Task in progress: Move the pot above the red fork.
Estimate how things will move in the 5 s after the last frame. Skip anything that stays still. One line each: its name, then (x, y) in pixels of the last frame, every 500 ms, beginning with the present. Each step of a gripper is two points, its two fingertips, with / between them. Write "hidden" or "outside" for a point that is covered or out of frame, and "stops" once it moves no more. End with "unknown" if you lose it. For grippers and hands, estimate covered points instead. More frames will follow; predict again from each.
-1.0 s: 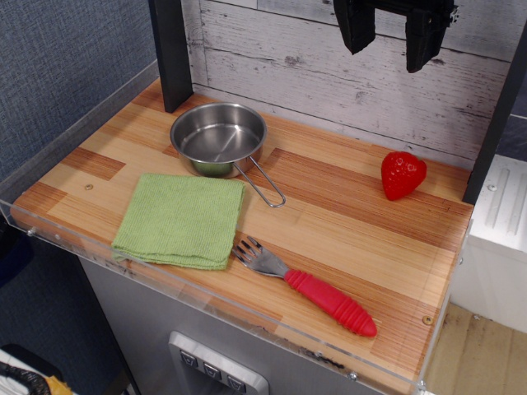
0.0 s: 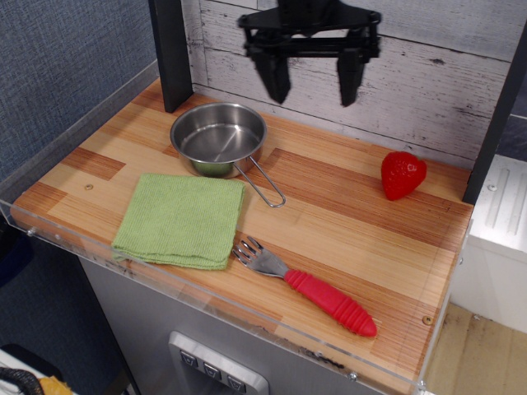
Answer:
small steel pot with wire handle: (220, 142) (220, 142) (220, 142) (220, 142) (220, 142) (221, 142) (226, 142) (242, 140) (256, 133) (311, 116) (362, 142)
black robot gripper: (280, 103)/(348, 105) (220, 112)/(288, 103) (175, 126)/(239, 114) (148, 137)/(206, 122) (144, 156)/(199, 140) (152, 170)/(197, 154) (180, 171)/(196, 160) (197, 164)/(211, 154) (215, 156)/(228, 145) (265, 147)/(279, 135) (310, 176)/(325, 163)

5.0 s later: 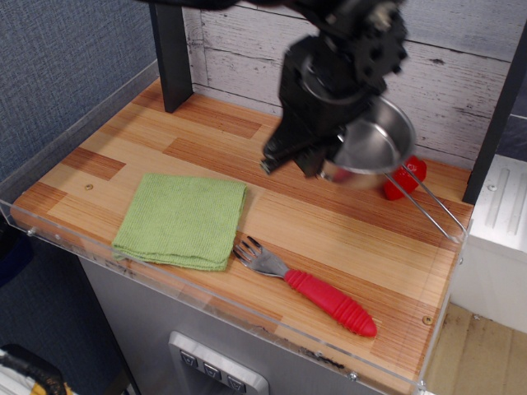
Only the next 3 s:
small steel pot with wire handle: (362, 142) (382, 184) (401, 226) (404, 239) (399, 236) stops
black robot gripper: (310, 176)/(325, 163) (325, 214)/(342, 200) (341, 253)/(358, 238) (344, 268)/(362, 252) (343, 273)/(362, 254) (336, 280)/(377, 250) (335, 265)/(386, 239)

